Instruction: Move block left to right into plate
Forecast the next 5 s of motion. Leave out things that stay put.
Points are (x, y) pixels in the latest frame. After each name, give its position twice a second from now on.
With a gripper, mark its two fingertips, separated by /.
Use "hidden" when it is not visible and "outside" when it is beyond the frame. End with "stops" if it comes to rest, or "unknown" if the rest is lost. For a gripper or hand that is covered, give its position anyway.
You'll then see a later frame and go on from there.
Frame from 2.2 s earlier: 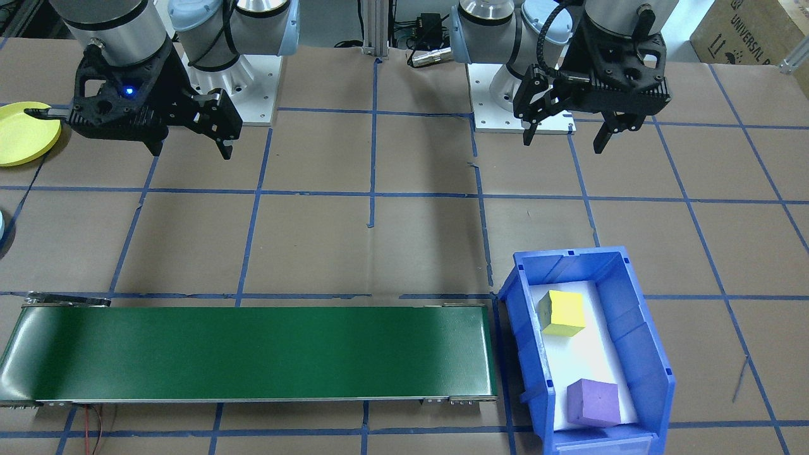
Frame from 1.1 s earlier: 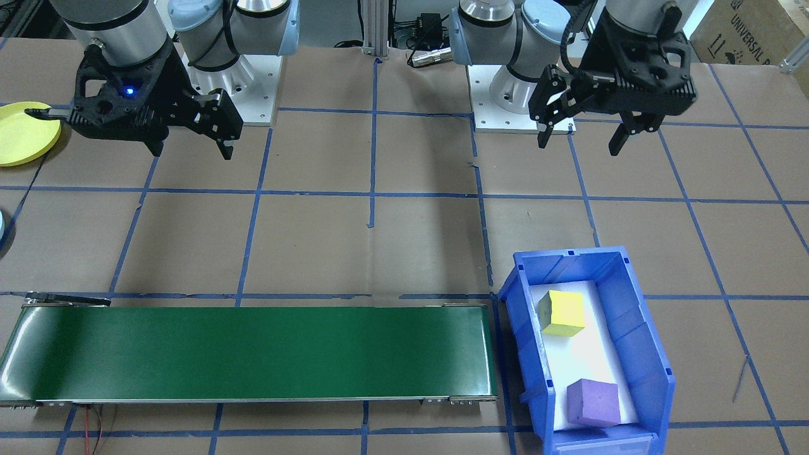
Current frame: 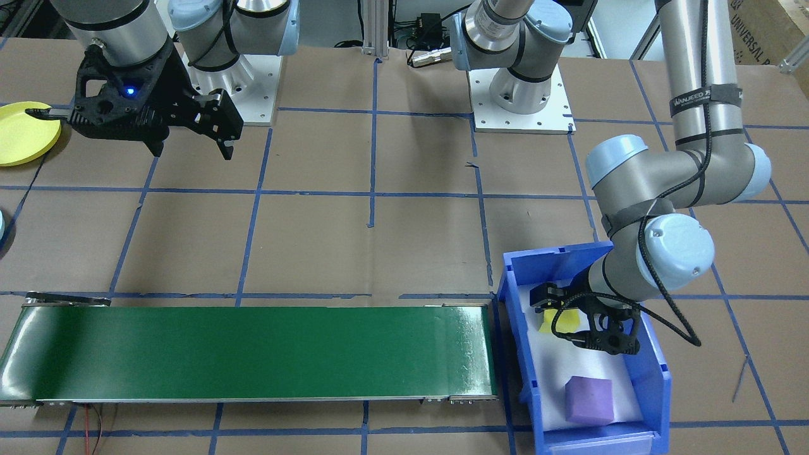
yellow block: (560, 315) (567, 315) (575, 316) (565, 318) (501, 325) (437, 332) (417, 331) (397, 330) (377, 330) (357, 331) (336, 331)
purple block: (589, 399) (587, 400) (585, 400) (584, 401) (584, 401) (584, 401) (584, 401) (584, 401) (585, 400) (586, 400) (593, 364)
left gripper: (157, 155)/(227, 159) (157, 155)/(227, 159) (157, 155)/(227, 159) (157, 156)/(227, 159) (157, 156)/(227, 159) (156, 157)/(227, 159) (123, 161)/(193, 165) (88, 180)/(156, 184) (52, 230)/(114, 230) (15, 280)/(72, 275) (11, 307)/(62, 304)
right gripper: (537, 311)/(583, 339) (545, 312)/(590, 337) (553, 313)/(598, 336) (544, 315)/(589, 335) (480, 320)/(524, 338) (417, 325)/(461, 340) (497, 335)/(549, 354) (551, 348)/(607, 369) (557, 368)/(609, 387) (563, 387)/(611, 406) (572, 359)/(620, 376)

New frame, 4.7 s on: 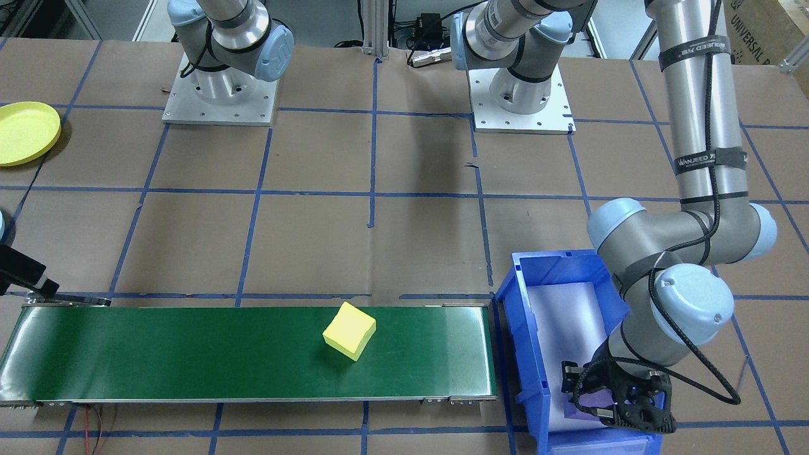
yellow block: (349, 331) (327, 331) (309, 331) (292, 331) (274, 331) (250, 332) (226, 332) (204, 332) (190, 332) (167, 332) (143, 332)
purple block: (587, 399) (598, 339) (550, 334) (495, 337) (443, 339) (420, 339) (397, 340) (376, 340) (361, 340) (338, 340) (315, 340)
left gripper: (0, 301)/(54, 294) (18, 311)/(67, 310) (23, 312)/(71, 312) (27, 312)/(74, 312) (30, 312)/(77, 312) (31, 312)/(77, 313) (32, 311)/(77, 315) (33, 309)/(76, 316) (34, 308)/(75, 317) (36, 312)/(76, 322) (39, 315)/(77, 327)
right gripper: (565, 396)/(612, 413) (576, 332)/(627, 348) (527, 328)/(577, 344) (471, 332)/(520, 346) (425, 324)/(475, 338) (457, 235)/(518, 246) (490, 145)/(561, 154) (492, 127)/(564, 136) stops

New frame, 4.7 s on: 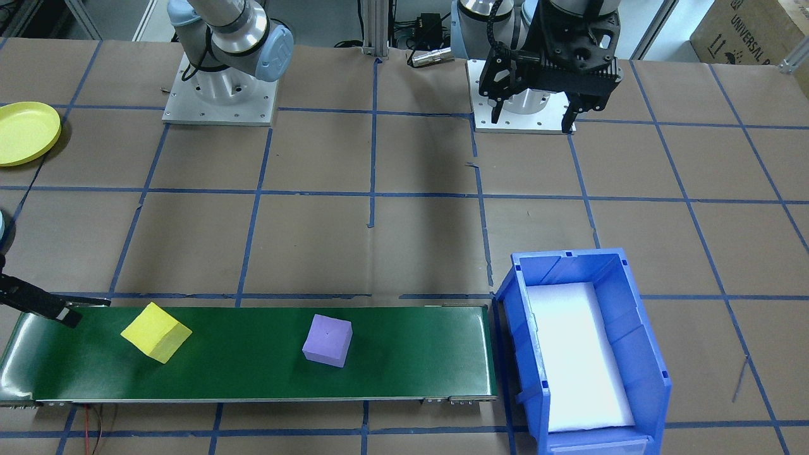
yellow block: (155, 332) (133, 332) (111, 332) (93, 332) (75, 332) (54, 294) (30, 226) (6, 158) (4, 127) (9, 111) (27, 126)
purple block: (327, 340) (305, 341) (283, 341) (263, 341) (244, 341) (222, 341) (199, 341) (175, 341) (158, 341) (140, 341) (112, 341)
left gripper: (38, 313)/(77, 325) (39, 315)/(78, 328) (40, 318)/(78, 332) (38, 323)/(74, 340) (36, 329)/(70, 349) outside outside outside outside outside outside

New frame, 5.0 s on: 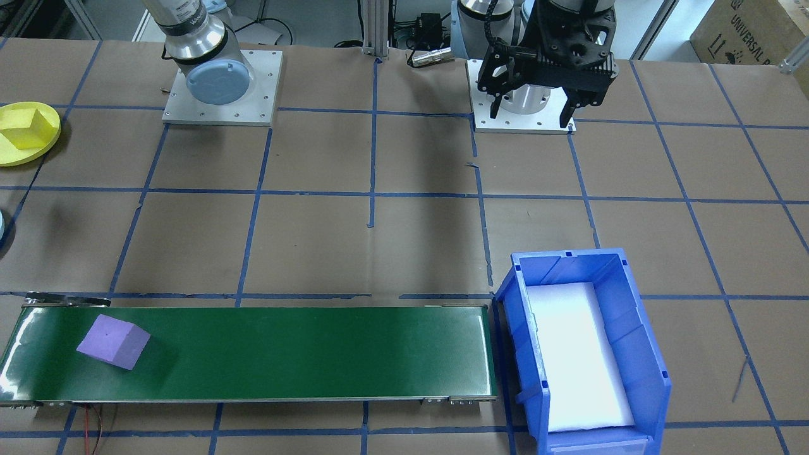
purple block: (113, 341) (91, 341) (69, 341) (47, 333) (25, 326) (3, 318) hidden hidden hidden hidden hidden
left gripper: outside outside outside outside outside (0, 311)/(10, 326) outside outside outside outside (31, 169)/(97, 183)

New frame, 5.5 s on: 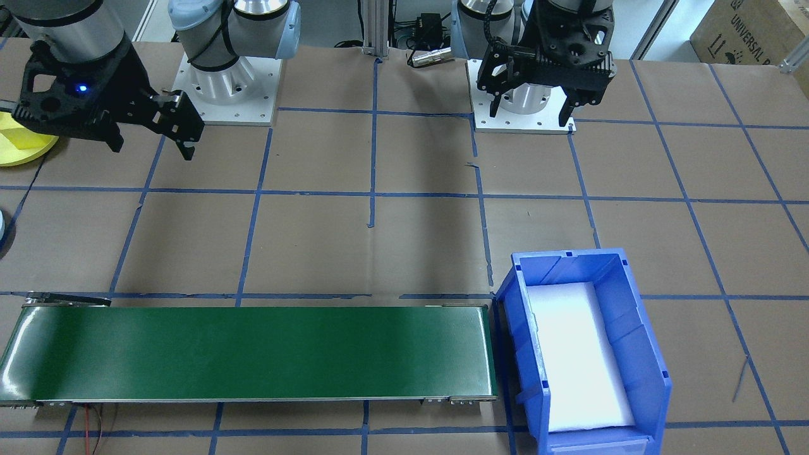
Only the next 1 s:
left gripper: (116, 152)/(188, 159) (127, 156)/(199, 162) (137, 159)/(209, 164)

